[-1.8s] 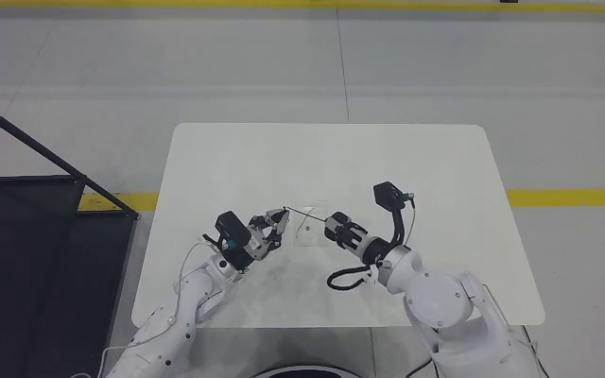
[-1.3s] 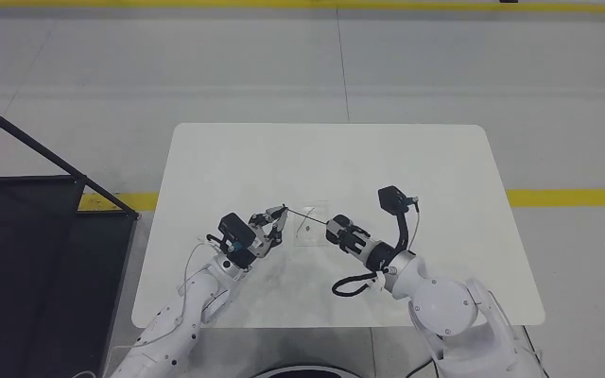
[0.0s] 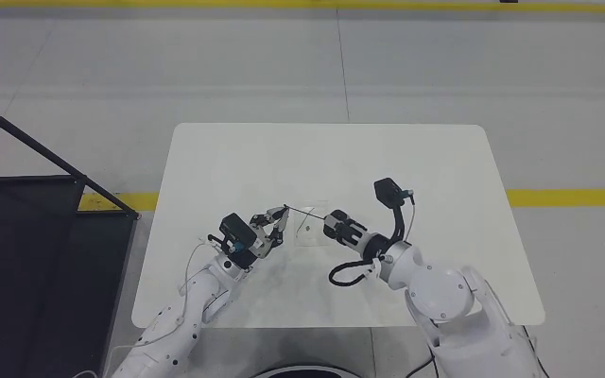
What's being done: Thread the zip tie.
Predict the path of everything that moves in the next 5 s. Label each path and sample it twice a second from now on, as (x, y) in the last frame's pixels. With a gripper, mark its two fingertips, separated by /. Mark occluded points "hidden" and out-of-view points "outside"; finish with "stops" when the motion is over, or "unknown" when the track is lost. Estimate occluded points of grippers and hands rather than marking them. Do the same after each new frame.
black zip tie: (305, 213) (304, 212) (303, 211) (301, 211) (300, 210) (299, 210) (298, 209) (297, 208) (296, 207) (296, 209) (290, 214)
robot's right gripper: (325, 217)/(325, 217) (323, 215)/(324, 215) (321, 214)/(321, 214) (318, 214)/(318, 214) (315, 214)/(315, 214) (313, 213)/(314, 213) (311, 212)/(311, 212) (314, 209)/(314, 209) (318, 211)/(318, 211) (314, 208)/(318, 212) (324, 226)/(351, 232)

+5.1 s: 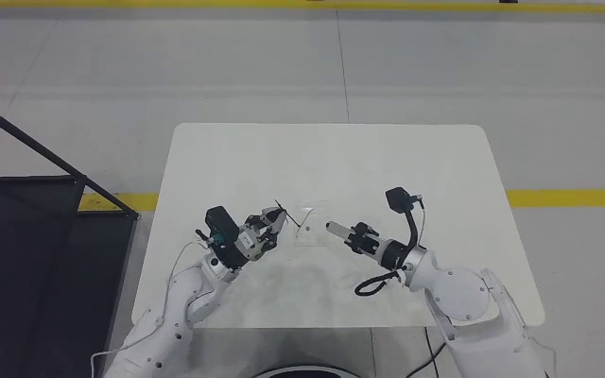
black zip tie: (287, 215) (284, 209) (284, 205) (288, 206) (288, 206) (291, 203) (300, 194) (301, 196) (303, 197) (302, 203) (297, 211)
black zip tie: (285, 216) (287, 216) (289, 218) (292, 220) (293, 220) (292, 217) (292, 212) (295, 215) (297, 218) (297, 223) (295, 229)
robot's left gripper: (286, 209)/(286, 209) (285, 207)/(285, 207) (287, 207)/(287, 207) (291, 209)/(291, 210) (292, 209)/(293, 210) (292, 208)/(292, 208) (279, 199)/(299, 220) (263, 200)/(271, 212) (273, 212)/(270, 225) (281, 219)/(266, 220) (283, 222)/(272, 216)
robot's right gripper: (327, 225)/(354, 232) (311, 246)/(335, 233) (314, 253)/(332, 233) (291, 250)/(311, 222) (289, 233)/(297, 223) (292, 229)/(293, 229) (294, 227)/(294, 227) (302, 227)/(302, 227) (303, 232)/(304, 232) (301, 238)/(301, 238) (300, 241)/(300, 241)

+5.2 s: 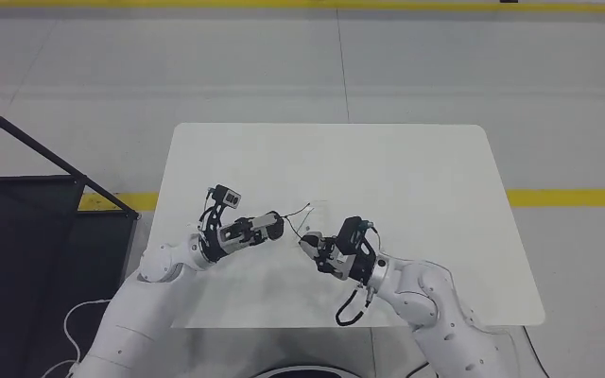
black zip tie: (295, 213) (292, 215) (288, 218) (284, 222) (285, 226) (294, 231) (290, 227) (296, 233) (304, 239) stops
black zip tie: (295, 232) (293, 232) (298, 229) (303, 226) (317, 223) (327, 223) (318, 225) (321, 237) (329, 245) (322, 248) (317, 251)
robot's left gripper: (284, 221)/(273, 215) (283, 217)/(278, 214) (281, 216)/(281, 215) (280, 217)/(279, 217) (281, 222)/(281, 222) (283, 229)/(283, 229) (284, 231)/(283, 231) (276, 233)/(249, 224) (263, 234)/(228, 230) stops
robot's right gripper: (298, 242)/(298, 242) (297, 244)/(298, 243) (297, 245)/(297, 244) (312, 231)/(312, 231) (327, 226)/(327, 225) (338, 223)/(338, 222) (327, 232)/(327, 232) (328, 248)/(328, 247) (338, 257)/(339, 257) (330, 262)/(330, 261) (327, 260)/(328, 260)

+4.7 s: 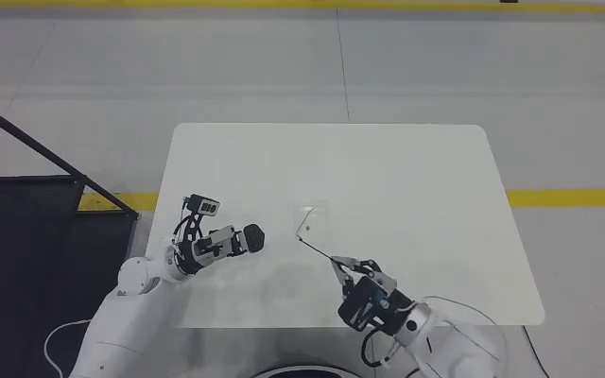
black zip tie: (298, 236) (305, 237) (309, 227) (318, 218) (318, 218) (318, 218) (318, 218) (321, 216) (325, 212) (324, 215) (318, 214)
black zip tie: (317, 250) (317, 251) (314, 243) (319, 237) (319, 237) (319, 237) (319, 237) (322, 233) (324, 230) (320, 233) (316, 231)
robot's right gripper: (328, 260)/(329, 260) (327, 260)/(328, 260) (326, 252)/(326, 251) (329, 246)/(329, 246) (329, 246)/(329, 246) (329, 246)/(329, 246) (329, 246)/(329, 246) (332, 243)/(332, 243) (338, 238)/(338, 238) (328, 240)/(328, 240) (326, 235)/(325, 235)

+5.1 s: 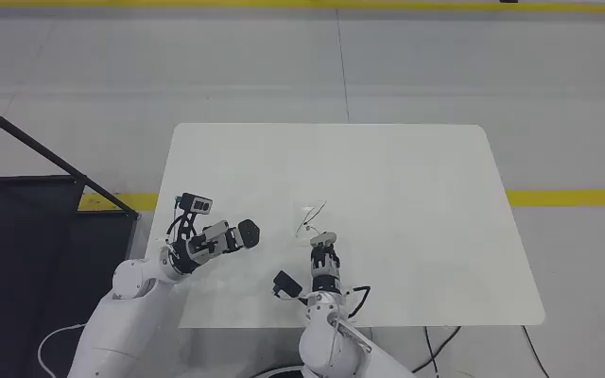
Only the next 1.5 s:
robot's right gripper: (326, 236)/(323, 232) (334, 240)/(328, 227) (341, 249)/(340, 220) (353, 242)/(394, 213)

